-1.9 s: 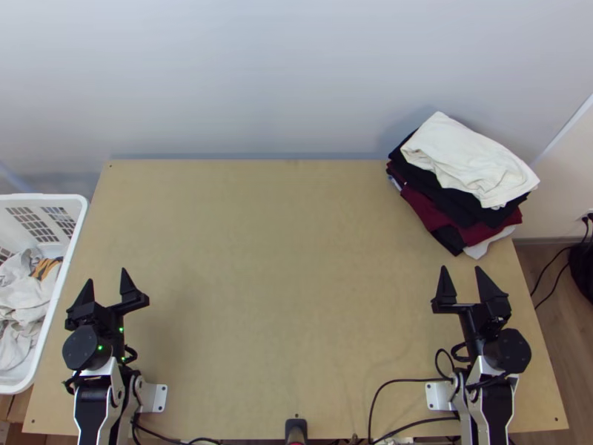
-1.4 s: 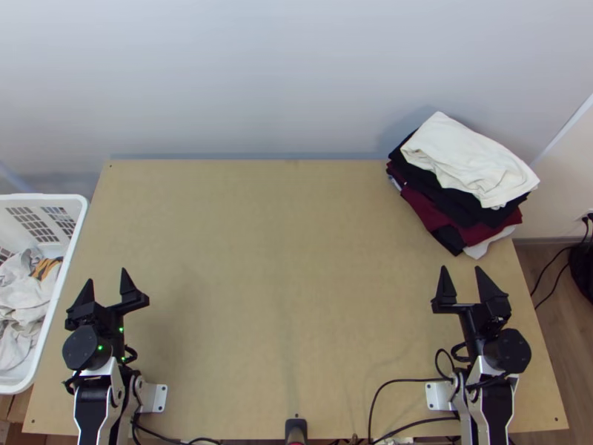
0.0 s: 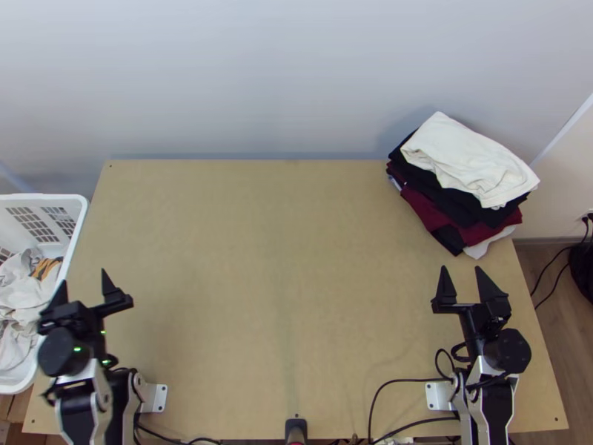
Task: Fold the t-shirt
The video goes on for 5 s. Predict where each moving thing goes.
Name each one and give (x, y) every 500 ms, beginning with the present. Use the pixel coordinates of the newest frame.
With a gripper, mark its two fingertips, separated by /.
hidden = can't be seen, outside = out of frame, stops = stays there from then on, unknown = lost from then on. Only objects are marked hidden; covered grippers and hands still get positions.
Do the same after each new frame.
white printed t-shirt: (22, 289) (22, 289) (22, 289) (22, 289) (22, 289) (22, 289) (20, 287) (13, 267) (11, 248) (52, 225) (144, 232)
robot's left gripper: (88, 272)/(88, 272) (69, 258)/(69, 258) (30, 267)/(30, 267) (12, 287)/(12, 287) (23, 303)/(23, 303) (28, 307)/(28, 307) (7, 288)/(7, 288) outside outside outside (107, 139)/(107, 139)

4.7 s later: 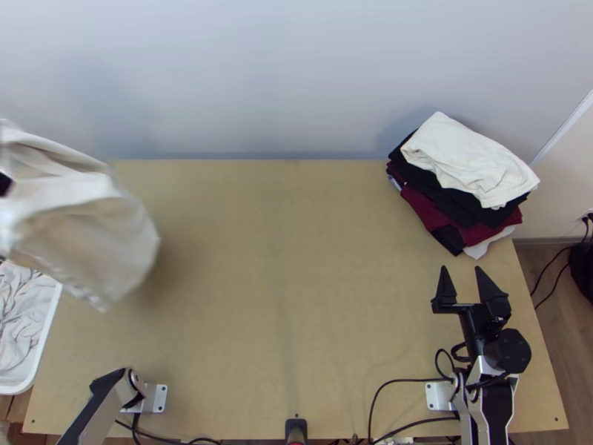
white printed t-shirt: (74, 215) (190, 243) (264, 254) (318, 264) (298, 275) (280, 283) (279, 285) stops
robot's left gripper: outside (176, 163)/(176, 163) (337, 192)/(337, 192) (377, 224)/(377, 224) (249, 274)/(249, 274) (210, 317)/(210, 317) (216, 341)/(216, 341) (209, 324)/(209, 324) (204, 290)/(204, 290) (178, 274)/(178, 274) (157, 294)/(157, 294)

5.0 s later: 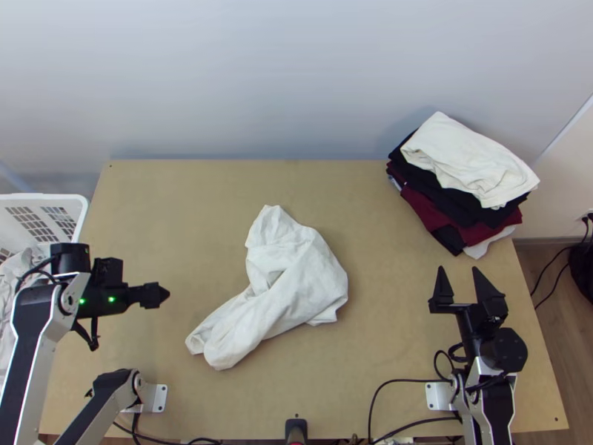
robot's left gripper: (157, 294)/(157, 294) (158, 270)/(158, 270) (152, 263)/(152, 263) (145, 261)/(145, 261) (145, 260)/(145, 260) (145, 261)/(145, 261) (146, 262)/(146, 262) (148, 264)/(148, 264) (167, 299)/(167, 299) (169, 328)/(169, 328) (181, 342)/(181, 342)
robot's right gripper: (458, 265)/(458, 265) (433, 258)/(433, 258) (345, 214)/(345, 214) (267, 229)/(267, 229) (251, 245)/(251, 245) (250, 248)/(250, 248) (253, 249)/(253, 249) (257, 234)/(257, 234) (266, 220)/(266, 220) (287, 198)/(287, 198) (295, 195)/(295, 195)

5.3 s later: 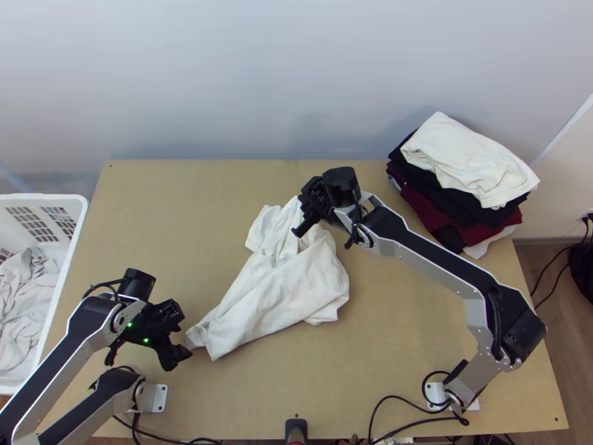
white printed t-shirt: (280, 281) (280, 281) (284, 264) (279, 225) (258, 197) (270, 182) (284, 138) (280, 113) (264, 108) (261, 138) (272, 217)
robot's left gripper: (186, 342)/(186, 342) (193, 336)/(193, 336) (187, 286)/(187, 286) (144, 230)/(144, 230) (92, 157)/(92, 157) (97, 123)/(97, 123) (79, 65)/(79, 65) (49, 35)/(49, 35) outside (50, 7)/(50, 7) outside
robot's right gripper: (298, 193)/(298, 193) (300, 194)/(300, 194) (321, 180)/(321, 180) (373, 153)/(373, 153) (400, 141)/(400, 141) (435, 120)/(435, 120) (488, 38)/(488, 38) outside outside outside outside

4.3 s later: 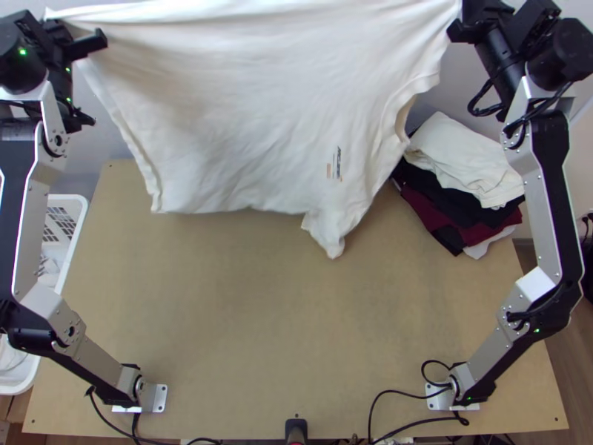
white printed t-shirt: (257, 107) (267, 186) (278, 265) (279, 289) (273, 277) (266, 265) (261, 248) stops
robot's left gripper: (49, 5)/(49, 5) (1, 37)/(1, 37) outside (142, 232)/(142, 232) (142, 222)/(142, 222) (147, 182)/(147, 182) (154, 166)/(154, 166) (154, 161)/(154, 161) (137, 148)/(137, 148) (118, 161)/(118, 161) (111, 174)/(111, 174)
robot's right gripper: outside outside outside (444, 187)/(444, 187) (389, 181)/(389, 181) (376, 150)/(376, 150) (366, 137)/(366, 137) (355, 145)/(355, 145) (382, 155)/(382, 155) (392, 247)/(392, 247) (384, 315)/(384, 315)

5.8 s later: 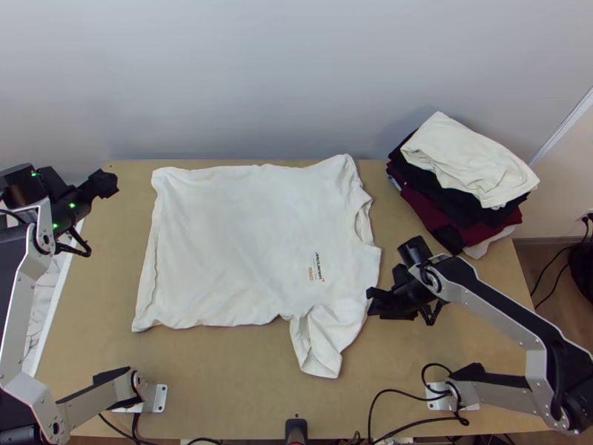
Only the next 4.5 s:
white printed t-shirt: (259, 251) (259, 251) (259, 251) (260, 251) (260, 251) (260, 250) (260, 250) (261, 250) (266, 240) (265, 212)
robot's left gripper: (106, 181)/(106, 181) (105, 183)/(105, 183) (104, 183)/(104, 183) (103, 183)/(103, 183) (117, 204)/(117, 204) (133, 299)/(133, 299) (134, 321)/(134, 321) (138, 327)/(138, 327) (134, 290)/(134, 290) (123, 223)/(123, 223)
robot's right gripper: (373, 313)/(373, 313) (366, 315)/(366, 315) (360, 313)/(360, 313) (355, 307)/(355, 307) (359, 300)/(359, 300) (362, 300)/(362, 300) (362, 299)/(362, 299) (363, 298)/(363, 298) (374, 279)/(374, 279) (385, 238)/(385, 238)

